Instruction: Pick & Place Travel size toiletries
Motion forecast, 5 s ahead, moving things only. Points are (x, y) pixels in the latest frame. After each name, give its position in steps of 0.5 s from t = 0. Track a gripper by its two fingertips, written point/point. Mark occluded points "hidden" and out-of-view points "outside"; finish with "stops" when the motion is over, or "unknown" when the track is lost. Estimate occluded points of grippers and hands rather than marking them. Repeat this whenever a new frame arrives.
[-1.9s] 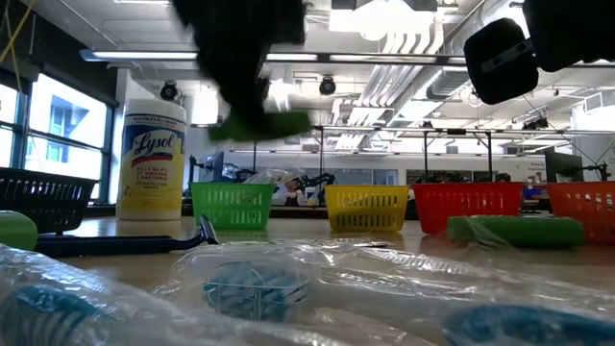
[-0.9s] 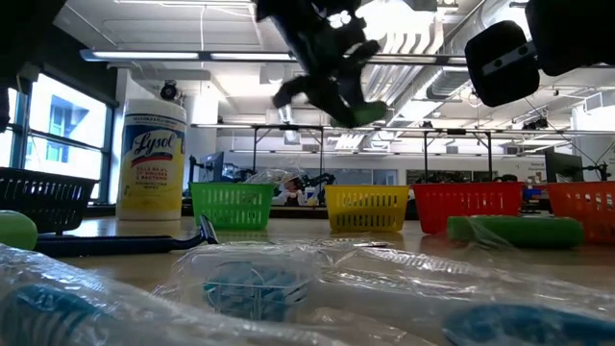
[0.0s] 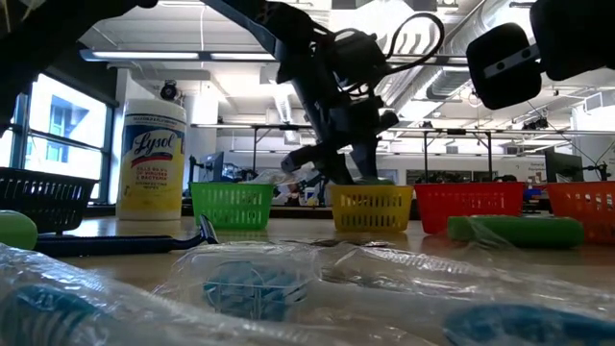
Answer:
robot's left gripper: (379, 180)/(364, 188) (381, 167)/(361, 180) (324, 57)/(302, 68) outside outside outside (159, 20)/(159, 20) (172, 38)/(172, 38) stops
robot's right gripper: (551, 6)/(550, 7) (550, 7)/(549, 8) (550, 8)/(549, 8) outside/(534, 1) (524, 2)/(524, 3) outside (497, 7)/(496, 7) outside outside outside outside

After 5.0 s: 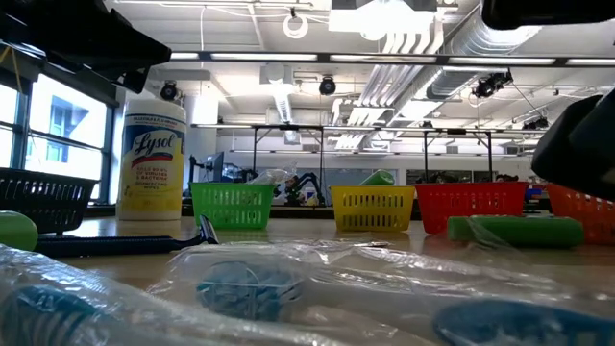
plastic-wrapped blue toothbrush: (442, 302) (432, 291) (413, 5) (332, 51) (290, 96) (274, 139) (262, 166) (256, 175) (249, 177) (243, 176) (242, 175)
robot's left gripper: (173, 37)/(173, 37) (173, 37)/(173, 37) (173, 35)/(173, 35) outside outside outside outside outside outside outside outside
robot's right gripper: outside outside (508, 24)/(501, 36) (319, 41)/(321, 45) (315, 103)/(316, 105) (305, 136)/(306, 138) (283, 162)/(285, 163) (266, 166)/(273, 171) (245, 145)/(265, 166) (242, 90)/(257, 122) outside

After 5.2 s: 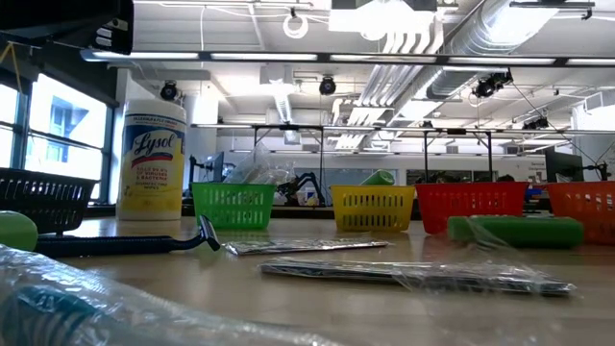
dark blue razor: (127, 243) (127, 243) (127, 243) (127, 243) (127, 243) (127, 243) (127, 243) (129, 239) (142, 218) (154, 197) (114, 164)
robot's left gripper: outside outside outside outside (148, 3)/(148, 3) (180, 60)/(180, 60) (200, 139)/(193, 129) (178, 229)/(162, 237) (176, 241)/(170, 246) (180, 217)/(179, 218) (118, 65)/(117, 65)

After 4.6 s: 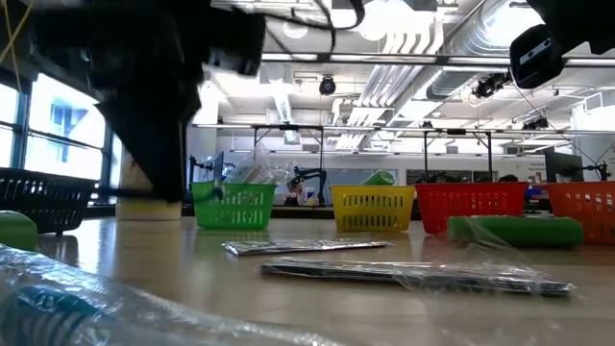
dark blue razor: (157, 193) (104, 157) (51, 121) (18, 121) (15, 174) hidden hidden hidden hidden hidden hidden
robot's left gripper: (185, 186)/(184, 186) (108, 43)/(108, 42) (90, 4)/(90, 2) outside outside (2, 163)/(8, 154) (49, 66)/(38, 33) (183, 38)/(181, 35) (232, 112)/(231, 112) (339, 156)/(338, 155) (367, 229)/(366, 229)
robot's right gripper: outside outside outside outside outside outside outside (464, 12)/(464, 13) (496, 78)/(495, 79) (527, 176)/(521, 178) (589, 253)/(505, 252)

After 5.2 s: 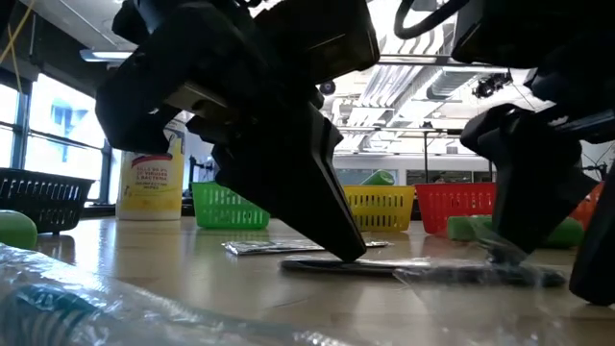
plastic-wrapped black comb: (423, 271) (417, 273) (410, 274) (415, 275) (423, 276) (439, 277) (427, 279) (421, 281) (424, 283) (400, 282) (389, 283)
robot's left gripper: (365, 231)/(365, 231) (358, 272)/(358, 272) (347, 281)/(346, 281) (372, 248)/(371, 248) (374, 238)/(373, 238) (364, 303)/(363, 303) (346, 312)/(345, 312) (355, 306)/(354, 306) (354, 306)/(353, 306) (341, 210)/(323, 209) (266, 235)/(214, 238)
robot's right gripper: (562, 313)/(493, 282) (520, 324)/(479, 292) (490, 303)/(490, 303) (503, 256)/(503, 256) (514, 235)/(514, 235) (562, 298)/(477, 254) outside/(471, 307) (522, 343)/(479, 320) (501, 332)/(500, 332) (498, 340)/(497, 339) (493, 340)/(492, 340)

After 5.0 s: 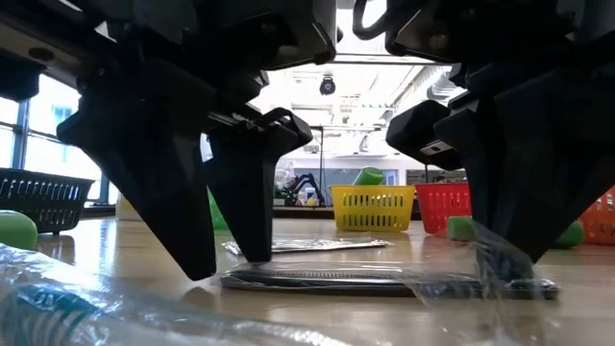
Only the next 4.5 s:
plastic-wrapped black comb: (389, 283) (384, 283) (379, 286) (377, 287) (401, 281) (415, 280) (424, 281) (428, 286) (436, 288) (441, 286)
robot's left gripper: (266, 235)/(214, 238) (251, 236)/(225, 238) (263, 209)/(262, 209) (249, 239)/(249, 239) (234, 340)/(234, 340) outside outside outside outside outside
robot's right gripper: (493, 340)/(492, 340) (491, 341)/(490, 341) (488, 341)/(487, 341) (485, 340)/(484, 340) (502, 254)/(457, 244) (551, 263)/(455, 242) (589, 339)/(493, 301) outside/(569, 343) (534, 280)/(534, 280) (524, 220)/(524, 220)

